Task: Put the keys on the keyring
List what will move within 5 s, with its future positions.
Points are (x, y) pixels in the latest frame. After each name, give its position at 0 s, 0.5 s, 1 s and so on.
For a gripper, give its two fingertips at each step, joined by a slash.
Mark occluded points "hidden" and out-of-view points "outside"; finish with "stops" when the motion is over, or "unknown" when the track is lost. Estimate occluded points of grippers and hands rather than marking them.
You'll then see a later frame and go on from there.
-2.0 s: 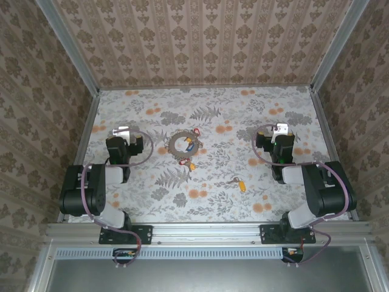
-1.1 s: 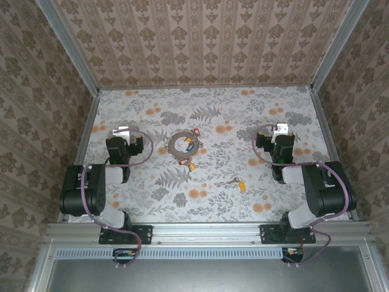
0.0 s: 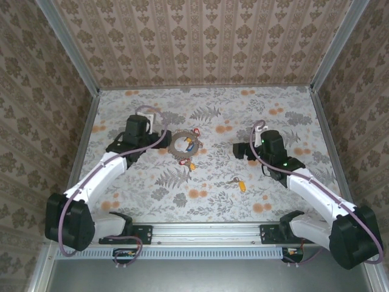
large metal keyring with tagged keys: (184, 145) (184, 145) (184, 145) (184, 145) (184, 145) (181, 144) (184, 148) (187, 153) (194, 163) (201, 174) (197, 169)
robot's left gripper: (146, 133)/(167, 134) (174, 140)/(187, 144) (160, 143)/(174, 144) (159, 142)/(172, 142) (160, 141)/(173, 141) (160, 141)/(172, 141) (159, 144)/(172, 143) (161, 144)/(173, 144) (177, 146)/(184, 150) (186, 155)/(188, 159) (187, 155)/(189, 163)
robot's right gripper: (237, 144)/(258, 142) (230, 153)/(247, 149) (205, 142)/(214, 137) (197, 146)/(202, 141) (199, 150)/(203, 145) (197, 146)/(198, 145) (195, 152)/(195, 151) (194, 154)/(194, 154) (192, 159)/(192, 159) (196, 157)/(196, 157) (200, 157)/(200, 156)

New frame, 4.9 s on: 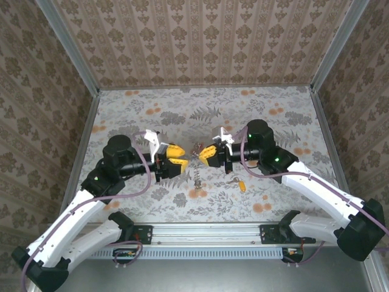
large metal keyring with tagged keys: (197, 167) (198, 177) (195, 172) (196, 173) (197, 175) (197, 178) (196, 179) (199, 180) (199, 184) (198, 187) (196, 187)
robot's left gripper: (185, 153)/(188, 162) (192, 157)/(195, 166) (195, 156)/(197, 166) (192, 150)/(194, 159) (195, 160)/(195, 168) (197, 159)/(198, 167) (195, 160)/(196, 167) (197, 163)/(197, 166) (196, 165)/(197, 165) (196, 170)/(196, 170) (197, 170)/(197, 170)
robot's right gripper: (200, 157)/(200, 157) (200, 159)/(200, 158) (201, 159)/(201, 159) (201, 160)/(201, 159) (201, 160)/(201, 160) (202, 162)/(202, 161) (201, 164)/(201, 164) (200, 164)/(200, 163) (201, 166)/(201, 162) (201, 171)/(201, 164) (199, 172)/(199, 168)

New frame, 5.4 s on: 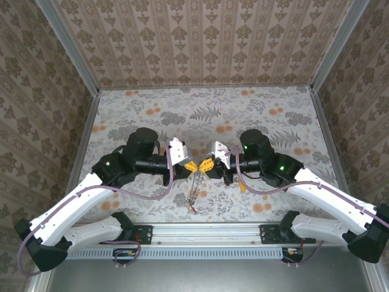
large metal keyring with tagged keys: (195, 187) (196, 188) (195, 189) (196, 188) (197, 187) (198, 186) (199, 184) (199, 184) (196, 184) (200, 181) (198, 186)
robot's left gripper: (196, 169)/(196, 170) (196, 170)/(196, 170) (196, 166)/(197, 173) (183, 168)/(185, 180) (193, 169)/(195, 176) (197, 171)/(197, 173) (197, 170)/(198, 172) (198, 170)/(198, 171) (197, 168)/(197, 169) (197, 168)/(197, 168) (195, 173)/(195, 174)
robot's right gripper: (200, 170)/(200, 169) (199, 172)/(199, 169) (199, 171)/(199, 171) (200, 170)/(200, 170) (202, 171)/(202, 170) (201, 170)/(201, 169) (201, 170)/(201, 169) (201, 170)/(201, 169) (201, 169)/(201, 169) (204, 177)/(204, 166) (219, 170)/(226, 163)

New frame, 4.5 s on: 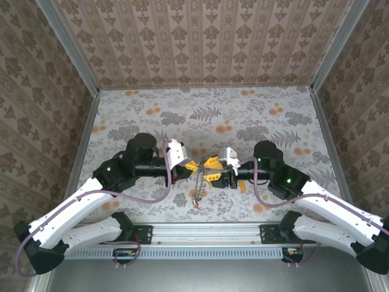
large metal keyring with tagged keys: (200, 181) (198, 186) (195, 186) (193, 186) (196, 183) (194, 182) (195, 183) (195, 183) (195, 184) stops
robot's left gripper: (197, 168)/(197, 168) (195, 173)/(195, 173) (196, 176)/(196, 176) (188, 176)/(189, 176) (189, 174)/(190, 175) stops
robot's right gripper: (203, 177)/(204, 166) (219, 170)/(226, 163) (234, 175)/(245, 173) (234, 176)/(244, 174) (239, 175)/(248, 174) (238, 180)/(246, 180) (238, 180)/(245, 180) (239, 180)/(243, 179) (230, 179)/(234, 179) stops

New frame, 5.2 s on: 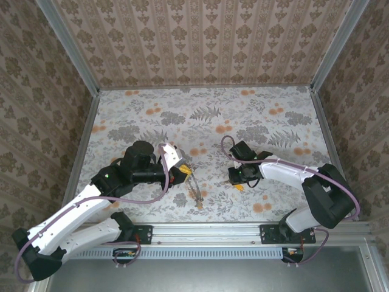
large metal keyring with tagged keys: (193, 186) (194, 184) (193, 185) (194, 185) (193, 186) (196, 189) (198, 200) (199, 195) (199, 193) (198, 198) (198, 197)
key with yellow tag: (236, 184) (236, 184) (236, 184) (236, 184) (234, 182) (221, 172) (210, 176) (208, 181) (207, 184) (206, 181) (204, 182)
robot's left gripper: (190, 172)/(190, 173) (190, 173)/(190, 173) (189, 173)/(190, 173) (189, 173)/(189, 173) (189, 173)/(189, 174) (192, 177)/(192, 177) (195, 186)/(195, 187) (196, 184)/(196, 184) stops
robot's right gripper: (232, 179)/(234, 179) (232, 180)/(235, 179) (232, 180)/(235, 179) (233, 180)/(235, 180) (231, 174)/(231, 174) (217, 167)/(217, 167) (206, 173)/(206, 172) (204, 177)/(204, 176) (203, 181)/(203, 180) (202, 177)/(202, 176) (200, 178)/(200, 177)

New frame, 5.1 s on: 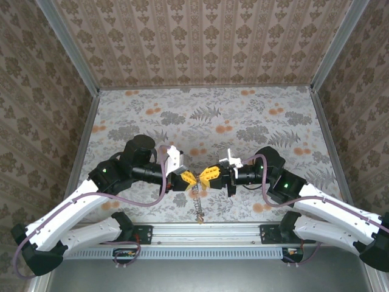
large metal keyring with tagged keys: (198, 197) (196, 196) (198, 196) (199, 196) (201, 196) (200, 195) (200, 193) (200, 190) (202, 188) stops
robot's left gripper: (195, 182)/(195, 183) (195, 183)/(195, 183) (196, 183)/(196, 184) (197, 184)/(197, 184) (197, 181)/(197, 181) (197, 178)/(197, 179) (197, 176)/(197, 176) stops
robot's right gripper: (200, 178)/(200, 178) (200, 179)/(200, 179) (202, 182)/(201, 182) (204, 185)/(204, 184) (205, 185)/(205, 184) (205, 183)/(205, 182) (204, 186)/(204, 179) (202, 181)/(203, 174) (201, 179)/(202, 172) (201, 177)/(202, 170) (200, 172)/(201, 172)

